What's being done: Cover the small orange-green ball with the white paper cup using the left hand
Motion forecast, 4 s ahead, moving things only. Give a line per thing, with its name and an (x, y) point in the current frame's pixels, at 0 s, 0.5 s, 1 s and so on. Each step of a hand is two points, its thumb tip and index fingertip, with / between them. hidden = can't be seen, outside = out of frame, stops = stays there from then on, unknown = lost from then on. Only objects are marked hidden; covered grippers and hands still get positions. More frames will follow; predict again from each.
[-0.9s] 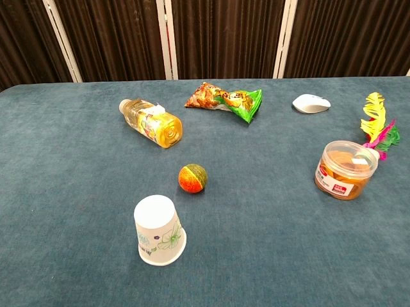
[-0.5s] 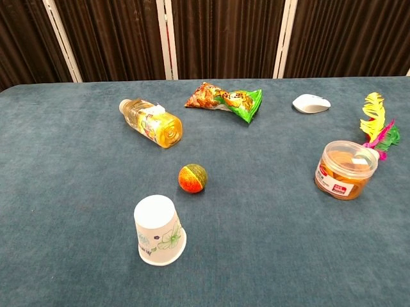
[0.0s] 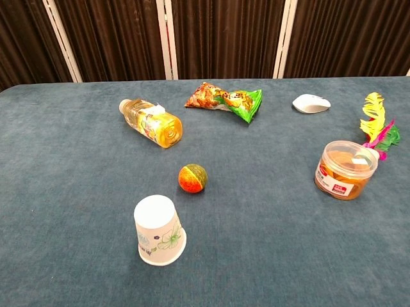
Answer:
white paper cup with flower print: (160, 231) (160, 231) (160, 231) (160, 231) (158, 233) (163, 215) (180, 161) (189, 164) (194, 172)
white and black robot hand: outside (29, 222)/(105, 123) (96, 234)/(165, 152) (133, 240)/(191, 171) (151, 239)/(196, 186) (158, 217)/(199, 167) (179, 159)/(207, 114) (190, 161)/(213, 121) (173, 171)/(201, 111)

